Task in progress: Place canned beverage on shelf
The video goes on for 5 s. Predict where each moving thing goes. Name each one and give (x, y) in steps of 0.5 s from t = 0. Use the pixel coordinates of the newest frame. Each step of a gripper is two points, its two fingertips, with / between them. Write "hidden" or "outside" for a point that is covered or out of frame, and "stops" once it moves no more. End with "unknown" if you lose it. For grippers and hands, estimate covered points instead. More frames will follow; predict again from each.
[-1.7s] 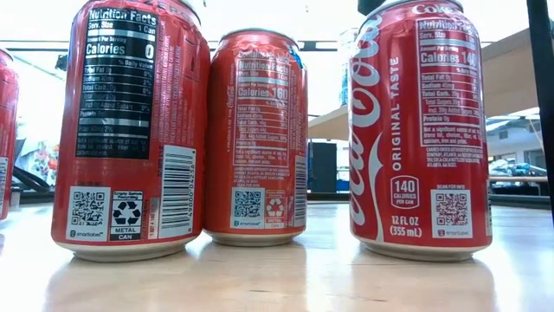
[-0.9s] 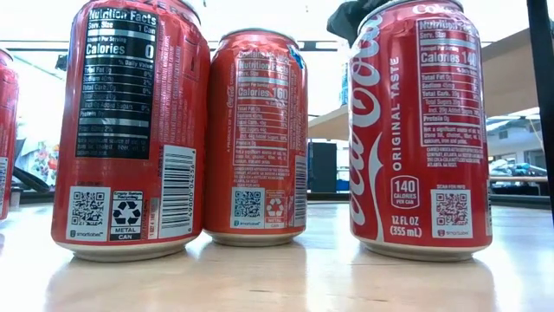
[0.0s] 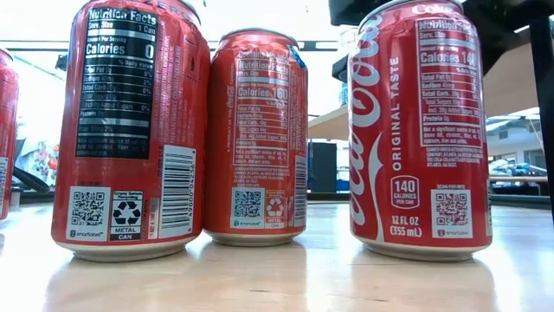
red Coca-Cola can: hidden hidden hidden (374, 3) (387, 0) hidden (498, 11) (501, 19) (494, 26) (487, 34) (485, 38)
robot's right gripper: (446, 122)/(377, 136) (434, 121)/(373, 134) (387, 68)/(354, 96) outside outside outside outside/(494, 24) (523, 17)/(482, 40) (515, 22)/(477, 42) (501, 30)/(468, 46) (508, 25)/(473, 45)

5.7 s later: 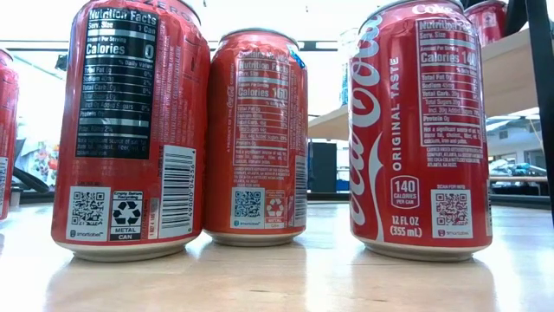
robot's right gripper: (514, 27)/(476, 48) (529, 20)/(486, 48) (504, 30)/(476, 49) (508, 22)/(480, 46) outside outside outside outside outside outside outside

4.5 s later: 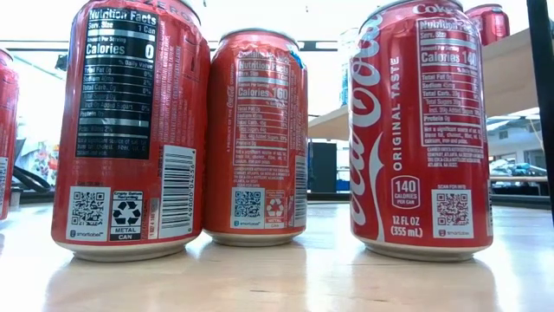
orange soda can: (255, 138) (255, 138) (255, 138) (255, 138) (255, 138) (256, 138) (255, 139) (250, 74) (290, 33) (329, 14) (357, 12)
robot's right gripper: outside outside outside outside outside/(237, 40) (266, 55)/(244, 97) (263, 74)/(250, 106) (247, 21)/(258, 54) outside/(304, 15) outside outside

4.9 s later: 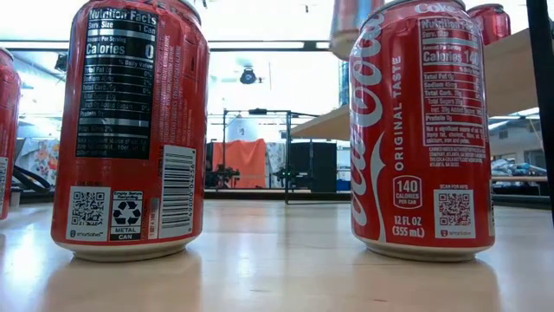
robot's right gripper: outside outside/(426, 18) (383, 13)/(414, 30) (384, 16)/(414, 32) (383, 15)/(416, 33) (382, 10)/(414, 28) outside/(398, 6) outside outside/(401, 16) outside/(401, 27) (388, 3)/(395, 34)

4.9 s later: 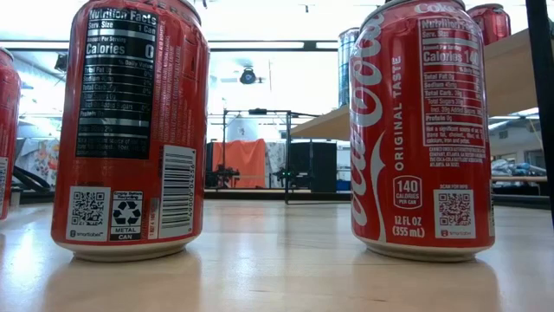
robot's left gripper: outside outside outside outside outside outside outside outside outside (24, 80)/outside (12, 104)/outside
robot's right gripper: (390, 1)/(396, 33) (390, 14)/(397, 40) (386, 17)/(396, 41) outside/(375, 12) outside outside outside outside outside outside outside

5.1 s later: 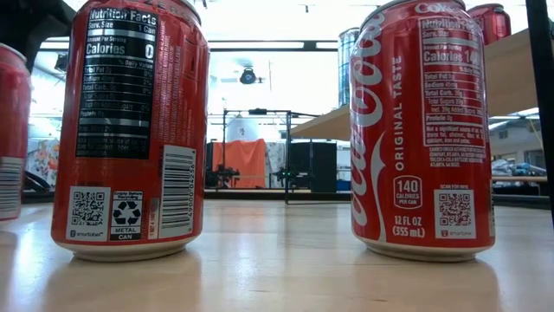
red Coke Zero can with black lettering: (9, 136) (57, 143) hidden hidden (171, 139) (176, 143) (180, 148) (200, 150) (219, 151) (223, 152) (226, 152)
robot's left gripper: (16, 105)/outside (78, 118)/(90, 107) (122, 123)/(156, 107) (156, 116)/(140, 100) (193, 105)/(153, 89) (200, 88)/(165, 61) (153, 114)/(108, 107) (208, 120)/(200, 112) (237, 120)/(249, 104) (208, 95)/(203, 79) (192, 115)/(190, 115)

